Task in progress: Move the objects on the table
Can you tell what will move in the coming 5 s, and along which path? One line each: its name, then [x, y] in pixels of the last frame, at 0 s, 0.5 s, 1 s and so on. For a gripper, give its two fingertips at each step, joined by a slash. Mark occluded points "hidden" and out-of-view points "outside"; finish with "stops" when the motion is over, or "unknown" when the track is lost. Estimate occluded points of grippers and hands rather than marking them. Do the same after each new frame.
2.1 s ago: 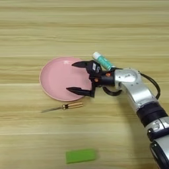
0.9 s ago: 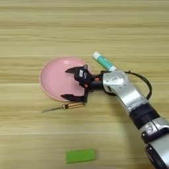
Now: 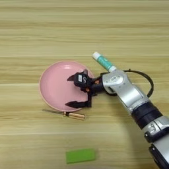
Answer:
pink plate: [68, 86] [69, 91] [70, 95] [72, 99] [74, 101] stops
screwdriver with orange handle: [64, 114] [64, 120] [64, 125] [65, 129] [65, 131] stops
black robot gripper: [67, 80]/[65, 104] [69, 85]/[70, 110] [71, 88]/[73, 114] [72, 92]/[75, 119] [72, 94]/[76, 121] [71, 86]/[73, 112] [72, 83]/[75, 112] [73, 80]/[76, 111] [74, 77]/[78, 111] [78, 84]/[84, 119] [83, 91]/[89, 127]

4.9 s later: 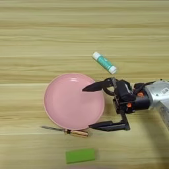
black robot gripper: [82, 90]/[88, 126] [86, 96]/[94, 132] [87, 101]/[96, 138] [86, 105]/[95, 143] [85, 105]/[92, 144] [84, 108]/[92, 147] [84, 118]/[95, 156] [87, 126]/[103, 163] [86, 133]/[113, 166] [82, 136]/[111, 166] [81, 143]/[116, 166]

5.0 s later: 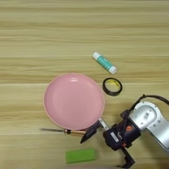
pink plate: [74, 101] [74, 101] [74, 101] [73, 100] [72, 98] stops
green rectangular block: [81, 156] [81, 156] [81, 156] [78, 154] [76, 152] [69, 129] [62, 107] [63, 98] [67, 92] [69, 87] [69, 87]
black robot gripper: [81, 143]/[116, 166] [81, 147]/[107, 165] [79, 149]/[91, 165] [78, 146]/[87, 160] [77, 144]/[82, 155] [71, 121]/[75, 133] [66, 101]/[67, 112] [68, 93]/[67, 103] [71, 88]/[70, 97] [74, 83]/[72, 92] [74, 80]/[71, 94]

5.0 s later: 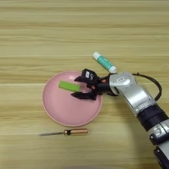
black robot gripper: [74, 80]/[71, 94] [72, 71]/[66, 93] [72, 70]/[68, 97] [73, 72]/[72, 103] [78, 85]/[84, 119] [85, 99]/[96, 135] [89, 113]/[105, 149] [96, 124]/[114, 158] [98, 128]/[115, 162] [93, 128]/[109, 162] [89, 127]/[102, 160]

